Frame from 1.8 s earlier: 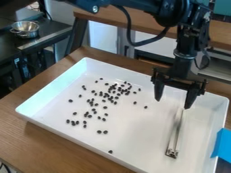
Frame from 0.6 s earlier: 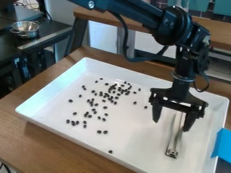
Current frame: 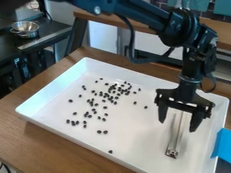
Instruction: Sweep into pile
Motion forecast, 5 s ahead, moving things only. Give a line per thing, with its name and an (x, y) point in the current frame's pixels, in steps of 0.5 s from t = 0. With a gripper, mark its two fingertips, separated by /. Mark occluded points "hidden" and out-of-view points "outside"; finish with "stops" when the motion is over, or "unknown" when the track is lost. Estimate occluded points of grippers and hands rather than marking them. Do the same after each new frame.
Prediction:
silver metal bar: (176, 132) (174, 132) (153, 129) (123, 119) (93, 109) (63, 98) (79, 99) (106, 102) (133, 106) (140, 104) (135, 100)
black beans: (104, 101) (104, 101) (104, 101) (97, 99) (90, 97) (83, 94) stops
black robot gripper: (162, 123)/(192, 132) (166, 129)/(183, 134) (148, 126)/(161, 131) (118, 115)/(130, 120) (88, 104)/(100, 109) (58, 93)/(69, 99) (74, 94)/(85, 99) (101, 98)/(112, 103) (127, 101)/(139, 106) (135, 101)/(146, 105) (130, 97)/(141, 101)

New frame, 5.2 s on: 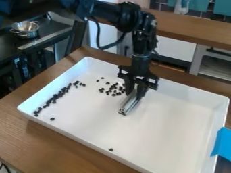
silver metal bar: (132, 99) (106, 90) (91, 90) (79, 91) (67, 92) (91, 98) (123, 113) (124, 136) (122, 145) (105, 139) (77, 125)
black beans: (83, 93) (76, 91) (69, 93) (63, 96) (57, 99) stops
white tray: (133, 117) (133, 117) (132, 119) (130, 122) (128, 125) stops
black robot gripper: (128, 95)/(139, 100) (101, 87)/(112, 91) (86, 86)/(97, 90) (75, 87)/(85, 91) (63, 88)/(73, 92) (87, 93)/(99, 97) (119, 105)/(133, 109) (120, 127)/(134, 132) (114, 139)/(129, 143) (98, 134)/(113, 138) (74, 118)/(87, 123)

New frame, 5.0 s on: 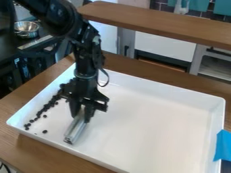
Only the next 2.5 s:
silver metal bar: (77, 125) (52, 118) (52, 108) (86, 100) (144, 116) (178, 136)
black robot gripper: (74, 118)/(87, 123) (51, 111)/(62, 116) (51, 101)/(62, 106) (83, 93)/(96, 98) (139, 110)/(154, 114) (171, 130)/(187, 134)

